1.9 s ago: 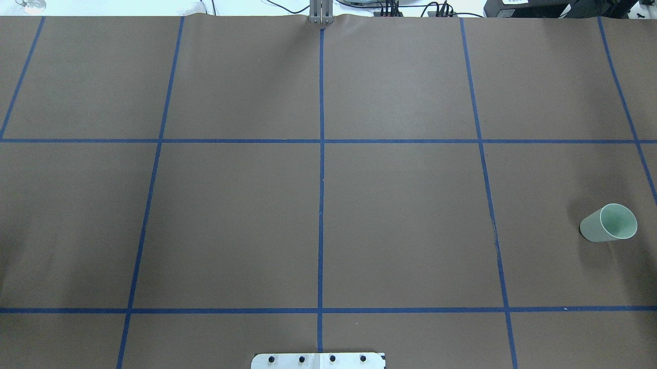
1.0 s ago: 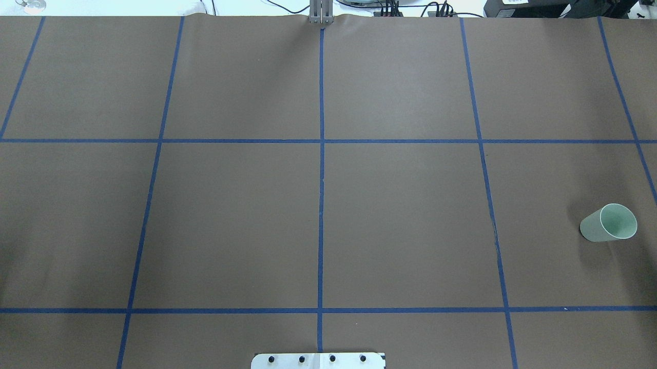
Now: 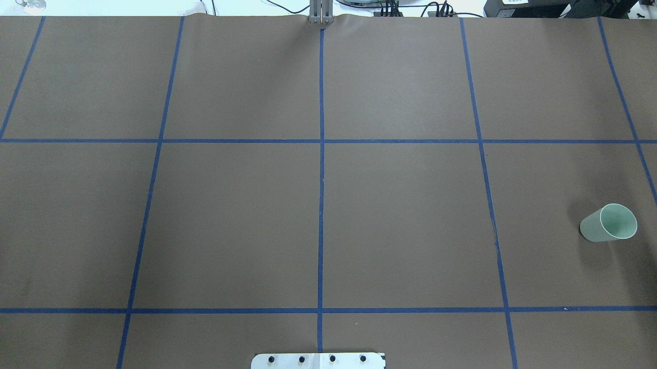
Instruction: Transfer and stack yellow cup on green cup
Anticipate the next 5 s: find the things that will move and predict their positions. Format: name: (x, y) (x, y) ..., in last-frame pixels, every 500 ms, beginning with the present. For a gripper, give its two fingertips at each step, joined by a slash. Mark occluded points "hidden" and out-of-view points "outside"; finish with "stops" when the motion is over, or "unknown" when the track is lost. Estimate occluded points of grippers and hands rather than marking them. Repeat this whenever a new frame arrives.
yellow cup: hidden hidden hidden hidden hidden hidden hidden hidden hidden (185, 104) (234, 124)
robot's left gripper: outside outside outside outside outside outside outside outside (82, 41)/(93, 65) (197, 98)/(201, 127) (243, 115)/(245, 145)
robot's right gripper: outside outside outside outside outside outside outside outside outside (611, 66)/(639, 66) (480, 63)/(513, 72)

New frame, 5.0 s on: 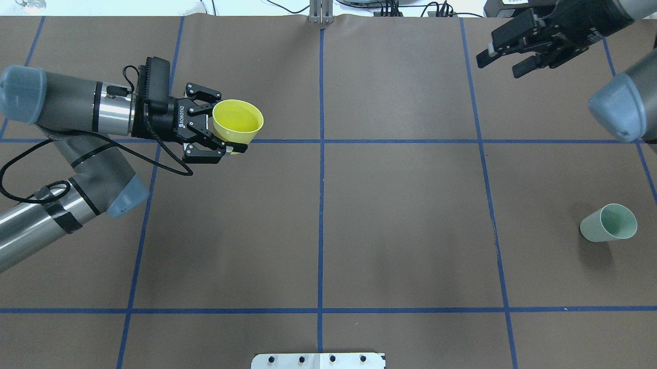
yellow cup: (237, 125) (257, 137) (275, 151) (283, 158) (284, 159) (284, 159) (285, 161) (291, 164) (300, 166) (320, 159) (371, 128)
robot's left gripper: (246, 116)/(247, 147) (267, 129)/(268, 160) (283, 141)/(286, 172) (291, 146)/(294, 179) (292, 147)/(295, 180) (292, 147)/(295, 180) (294, 149)/(296, 182) (296, 154)/(298, 188) (297, 156)/(299, 190) (290, 147)/(294, 193) (283, 131)/(291, 172)
robot's right gripper: (470, 65)/(504, 75) (357, 96)/(399, 111) (290, 126)/(338, 139) (275, 137)/(323, 148) (284, 142)/(331, 153) (283, 156)/(329, 165) (285, 165)/(323, 170) (300, 170)/(304, 170) (312, 170)/(315, 171) (328, 167)/(330, 167) (371, 132)/(373, 132)

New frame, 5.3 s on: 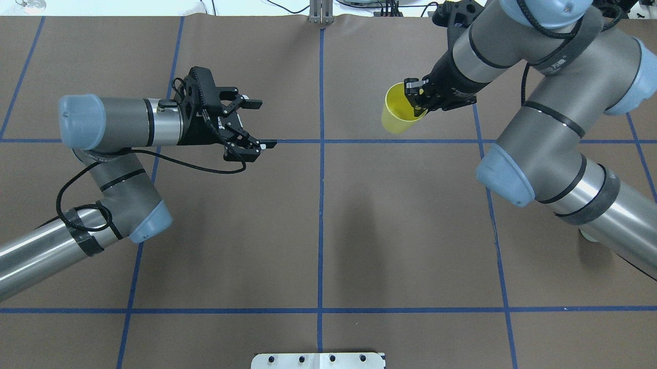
yellow cup: (403, 108) (464, 93) (523, 89) (566, 97) (597, 111) (624, 132) (635, 147) (644, 172) (648, 207) (637, 214) (630, 217)
robot's left gripper: (264, 107)/(277, 145) (211, 72)/(232, 103) (127, 51)/(155, 77) (21, 44)/(56, 68) outside outside outside outside stops
robot's right gripper: (412, 114)/(414, 114) (478, 91)/(480, 91) (535, 90)/(537, 90) (589, 100)/(591, 99) (615, 113)/(617, 112) (636, 130)/(637, 130) (649, 148)/(651, 147) outside outside (645, 214)/(647, 214) (642, 215)/(645, 214)

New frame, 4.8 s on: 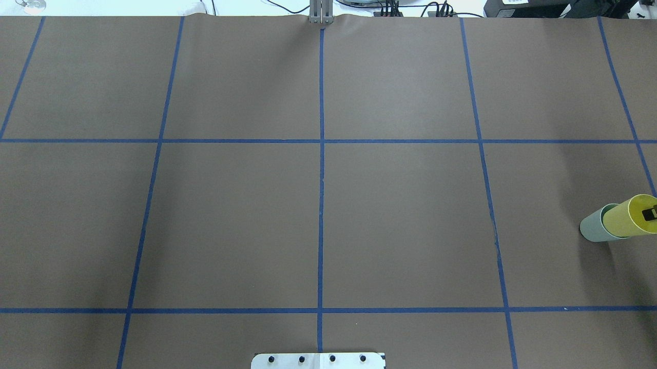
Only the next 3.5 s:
yellow cup: (632, 216) (627, 218) (621, 220) stops
robot's right gripper: (643, 214)/(645, 214) (634, 214)/(653, 210) (644, 203)/outside outside outside outside outside outside

